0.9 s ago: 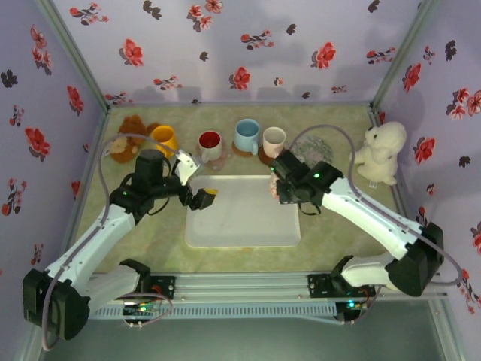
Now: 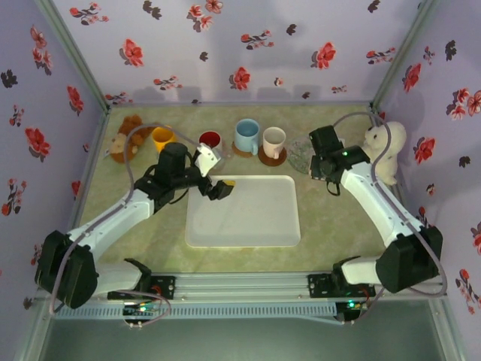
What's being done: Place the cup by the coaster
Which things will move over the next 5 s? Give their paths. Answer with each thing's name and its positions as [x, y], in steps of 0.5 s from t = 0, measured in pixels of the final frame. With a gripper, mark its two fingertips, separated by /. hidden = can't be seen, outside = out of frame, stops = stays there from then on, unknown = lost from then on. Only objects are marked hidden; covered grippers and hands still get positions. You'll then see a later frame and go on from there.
pink patterned mug: [322, 162] hidden hidden hidden hidden hidden hidden hidden [313, 144] stops
robot's left gripper: [220, 161]/[235, 182] [225, 157]/[240, 178] [227, 156]/[242, 176] [230, 151]/[244, 171] [232, 149]/[247, 168] [233, 148]/[248, 168] [234, 149]/[248, 168] [235, 150]/[249, 169] [233, 148]/[249, 167] [209, 124]/[233, 141] [145, 138]/[177, 142]
robot's right gripper: [323, 171]/[328, 172] [313, 155]/[318, 156] [310, 151]/[315, 151] [311, 151]/[315, 152] [311, 153]/[316, 153] [311, 153]/[316, 153] [309, 154]/[318, 155] [305, 156]/[322, 161] [306, 152]/[331, 160] [317, 152]/[345, 160] [327, 164]/[356, 171]

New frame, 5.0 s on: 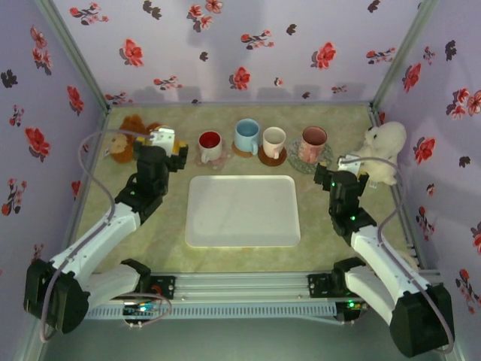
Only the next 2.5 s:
robot's left gripper: [146, 138]/[178, 142] [123, 167]/[152, 162] [123, 170]/[151, 164] [118, 174]/[145, 167] [121, 172]/[148, 166] [125, 170]/[152, 165]
robot's right gripper: [327, 164]/[356, 170] [341, 171]/[369, 182] [339, 174]/[365, 184] [330, 167]/[356, 174] [324, 164]/[350, 169] [325, 165]/[350, 170]

